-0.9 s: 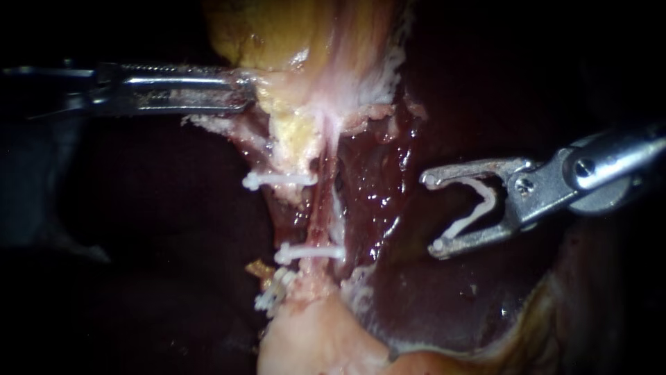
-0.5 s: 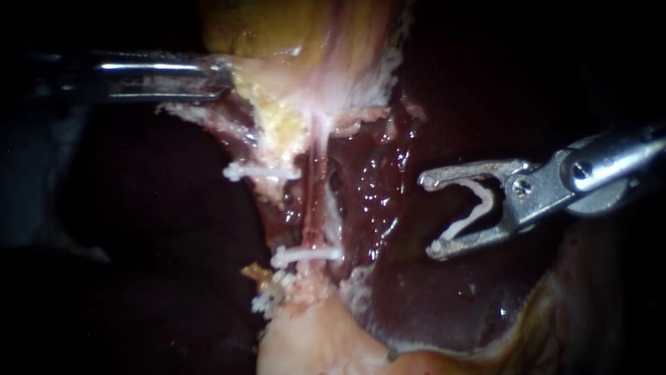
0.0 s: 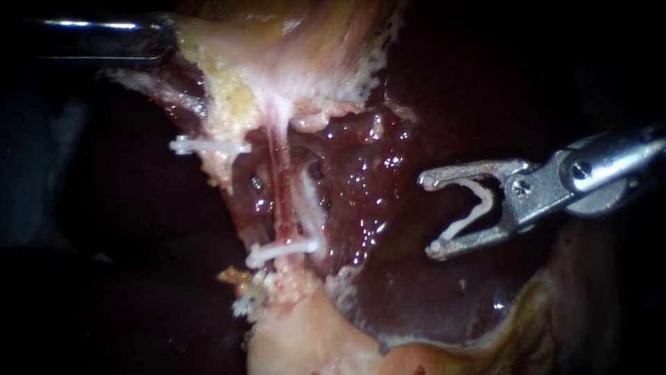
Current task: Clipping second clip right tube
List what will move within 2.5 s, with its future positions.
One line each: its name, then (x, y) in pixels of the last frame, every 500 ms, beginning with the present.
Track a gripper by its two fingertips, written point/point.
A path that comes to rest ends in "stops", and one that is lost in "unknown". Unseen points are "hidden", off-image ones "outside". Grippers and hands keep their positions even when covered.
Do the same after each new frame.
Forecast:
white surgical clip: (466, 208) (413, 219) (365, 223) (317, 227) (292, 231) (280, 260)
right gripper: (420, 179)/(428, 251) (373, 189)/(367, 257) (328, 197)/(315, 263) (284, 205)/(263, 268) (256, 210)/(244, 268) (238, 241)/(232, 302)

